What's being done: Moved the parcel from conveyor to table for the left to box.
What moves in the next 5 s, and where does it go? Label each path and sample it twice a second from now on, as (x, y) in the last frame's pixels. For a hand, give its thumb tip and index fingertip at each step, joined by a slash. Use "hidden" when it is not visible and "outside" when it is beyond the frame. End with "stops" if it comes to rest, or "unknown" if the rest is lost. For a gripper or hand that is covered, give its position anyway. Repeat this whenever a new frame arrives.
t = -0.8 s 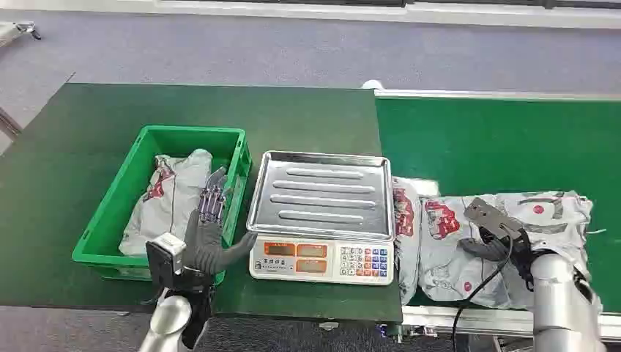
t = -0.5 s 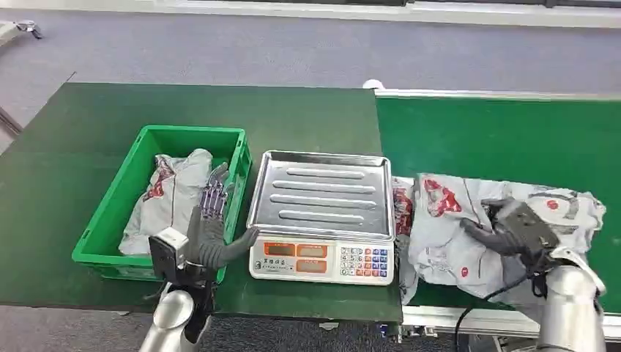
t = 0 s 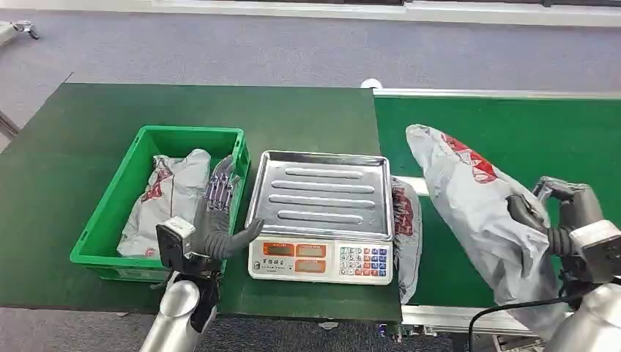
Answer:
large white plastic parcel: (490, 224) (475, 221) (439, 208) (412, 199) (375, 206) (357, 211) (354, 214) stops
left robot hand: (260, 221)/(230, 158) (217, 194)/(152, 141) (184, 181)/(100, 140) (191, 177)/(101, 133) (234, 182)/(159, 127) (255, 185)/(188, 127) (259, 186)/(193, 128) (258, 188)/(192, 131) (249, 197)/(184, 141) (239, 211)/(183, 153) (302, 204)/(271, 135)
right robot hand: (511, 198)/(537, 191) (492, 193)/(523, 187) (438, 176)/(460, 163) (379, 170)/(390, 154) (329, 191)/(333, 179) (304, 199)/(301, 183) (300, 195)/(281, 153) (304, 188)/(279, 130) (346, 196)/(332, 135) (428, 229)/(439, 164) (468, 210)/(499, 144)

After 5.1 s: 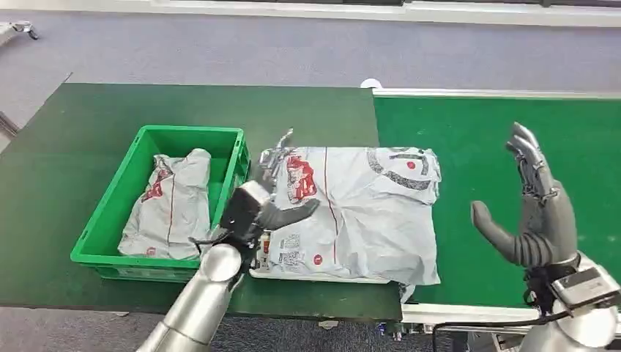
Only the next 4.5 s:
large white plastic parcel: (353, 215) (353, 215) (352, 216) (351, 217) (362, 190) (315, 176) (229, 175) (161, 174) stops
left robot hand: (316, 202)/(291, 130) (374, 224)/(396, 177) (368, 223)/(381, 191) (362, 223)/(366, 205) (341, 184)/(338, 171) (290, 164)/(284, 152) (223, 162)/(213, 150) (165, 163)/(139, 140) (167, 157)/(95, 123) (201, 160)/(132, 111)
right robot hand: (475, 204)/(510, 137) (467, 193)/(504, 123) (459, 195)/(494, 123) (452, 196)/(484, 123) (451, 203)/(483, 128) (453, 211)/(485, 137) (456, 220)/(488, 146) (458, 227)/(490, 153) stops

